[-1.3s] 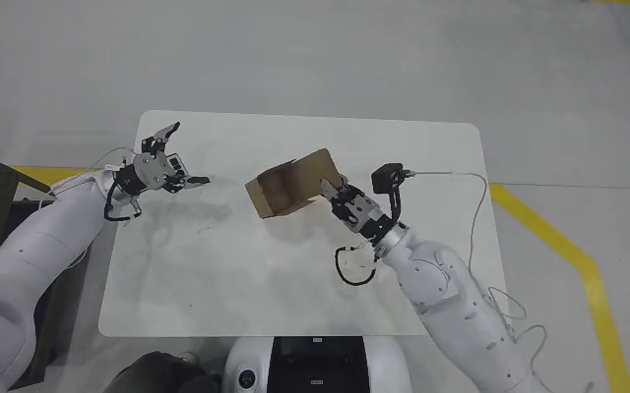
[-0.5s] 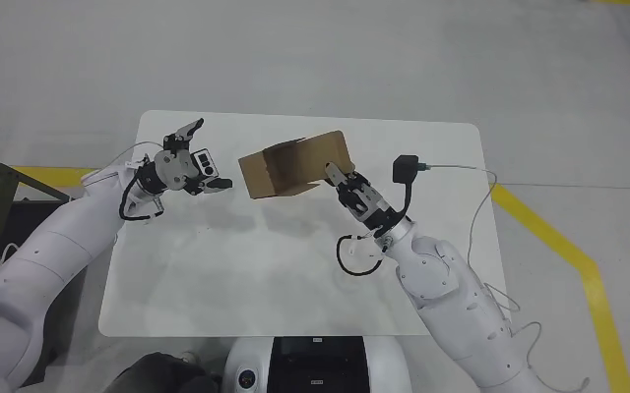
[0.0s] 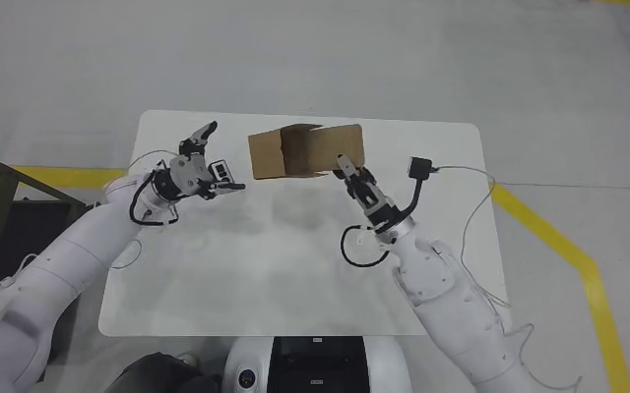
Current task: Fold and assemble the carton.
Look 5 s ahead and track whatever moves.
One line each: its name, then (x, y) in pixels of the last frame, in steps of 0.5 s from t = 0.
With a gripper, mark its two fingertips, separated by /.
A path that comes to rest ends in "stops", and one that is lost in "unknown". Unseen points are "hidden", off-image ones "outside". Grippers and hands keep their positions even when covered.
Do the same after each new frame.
brown cardboard carton: (303, 151) (314, 149) (324, 147) (335, 144) (328, 146) (323, 145) (322, 144) (322, 144) (322, 144) (319, 145) (307, 150)
robot's left gripper: (243, 191)/(212, 122) (249, 179)/(219, 102) (249, 172)/(230, 103) (240, 165)/(225, 100) (239, 190)/(203, 121) (237, 175)/(197, 145) (235, 159)/(199, 140) (204, 109)/(194, 149) (205, 108)/(222, 165) (205, 109)/(222, 166) (231, 123)/(247, 185)
robot's right gripper: (339, 155)/(339, 155) (349, 157)/(349, 158) (364, 158)/(364, 158) (370, 156)/(369, 156) (365, 155)/(365, 155) (358, 155)/(358, 155) (358, 155)/(358, 155) (358, 155)/(358, 155) (358, 155)/(358, 155) (356, 155)/(356, 155) (343, 157)/(343, 157)

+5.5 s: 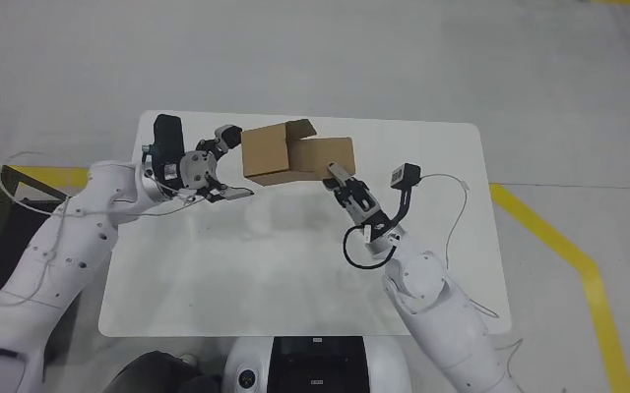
brown cardboard carton: (293, 154) (284, 158) (277, 160) (276, 157) (278, 158) (287, 173) (297, 188) (304, 199) stops
robot's left gripper: (240, 129)/(252, 197) (244, 134)/(252, 203) (248, 133)/(254, 201) (254, 141)/(258, 189) (246, 135)/(252, 181) (258, 160)/(261, 203) (280, 178)/(279, 222) stops
robot's right gripper: (330, 164)/(330, 164) (320, 166)/(320, 166) (315, 168)/(315, 168) (316, 168)/(316, 168) (336, 157)/(325, 171) (393, 177)/(371, 193) (381, 228)/(362, 205) (383, 233)/(364, 203) stops

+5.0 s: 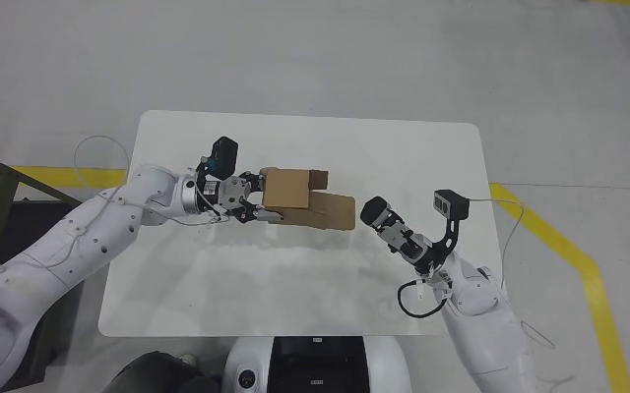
brown cardboard carton: (304, 199) (304, 199) (303, 204) (298, 211) (296, 215) (301, 221) (306, 227) (308, 229) (304, 217) (299, 198) (304, 210)
robot's left gripper: (283, 176)/(282, 219) (283, 176)/(282, 219) (278, 175)/(278, 218) (275, 183)/(270, 229) (275, 188)/(270, 234) (288, 200)/(281, 246) (293, 200)/(286, 245) (297, 204)/(290, 249) (286, 190)/(281, 235) (278, 174)/(276, 216) (289, 189)/(285, 232)
robot's right gripper: (383, 233)/(364, 203) (383, 233)/(364, 203) (383, 233)/(364, 203) (375, 245)/(362, 202) (341, 237)/(349, 207) (347, 204)/(347, 204) (328, 207)/(328, 207) (311, 223)/(312, 223) (330, 212)/(330, 211) (318, 240)/(319, 240) (317, 217)/(317, 217)

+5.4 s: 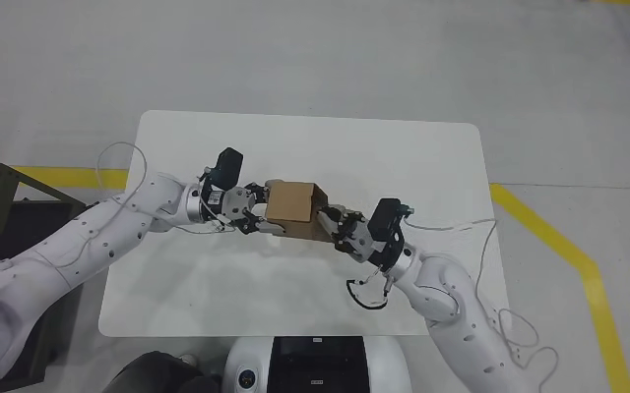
brown cardboard carton: (303, 212) (301, 213) (299, 214) (296, 213) (296, 215) (298, 213) (294, 199) (290, 191) (288, 184) (292, 188) (296, 191)
robot's left gripper: (288, 189)/(284, 232) (287, 190)/(282, 235) (288, 190)/(283, 233) (286, 189)/(282, 231) (286, 189)/(280, 231) (284, 190)/(281, 227) (268, 171)/(267, 207) (263, 163)/(262, 200) (260, 160)/(260, 197) (265, 164)/(264, 201) (271, 169)/(269, 206)
robot's right gripper: (315, 213)/(316, 212) (330, 197)/(330, 197) (310, 208)/(310, 208) (301, 209)/(302, 208) (291, 219)/(291, 219) (311, 207)/(311, 207) (352, 201)/(354, 200) (355, 210)/(349, 216) (364, 212)/(347, 221) (357, 205)/(344, 220) (346, 210)/(334, 222)

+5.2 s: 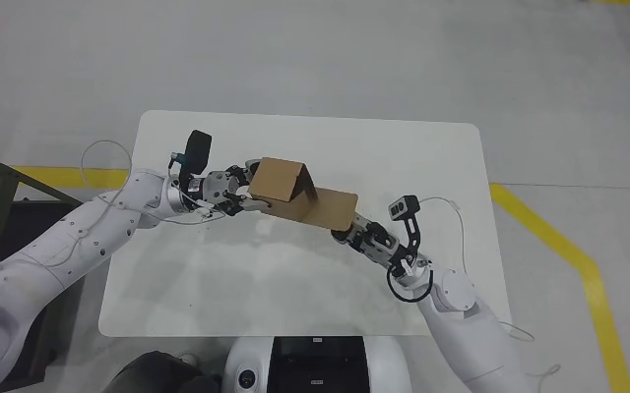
brown cardboard carton: (297, 193) (303, 188) (317, 203) (276, 218) (250, 252) (250, 252) (250, 252) (250, 252) (250, 252) (257, 247) (264, 242)
robot's left gripper: (271, 169)/(269, 206) (271, 170)/(270, 204) (272, 186)/(272, 187) (273, 186)/(273, 186) (251, 168)/(251, 169) (241, 174)/(241, 175) (230, 158)/(240, 197) (222, 152)/(238, 209) stops
robot's right gripper: (346, 210)/(333, 221) (335, 209)/(322, 219) (351, 199)/(335, 211) (361, 197)/(341, 217) (321, 228)/(309, 243) (285, 247)/(294, 251) (255, 258)/(288, 248) (241, 272)/(279, 254) (232, 273)/(284, 246) (245, 261)/(299, 242) (267, 241)/(323, 226)

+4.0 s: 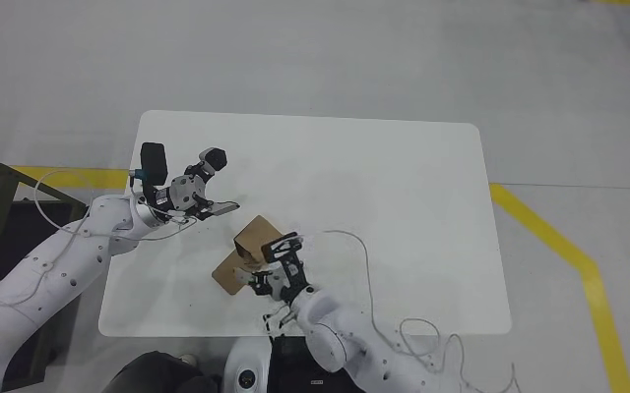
brown cardboard carton: (250, 252) (257, 247) (264, 242) (268, 240) (268, 240) (281, 236) (298, 229) (300, 226) (302, 223) (300, 225) (294, 223)
robot's right gripper: (232, 273)/(284, 246) (245, 261)/(299, 242) (267, 241)/(323, 226) (265, 242)/(322, 227) (255, 258)/(311, 241) (278, 243)/(334, 235) (302, 235)/(358, 231) (288, 239)/(334, 229) (302, 227)/(316, 224) (305, 224)/(315, 222) (308, 217)/(308, 217)

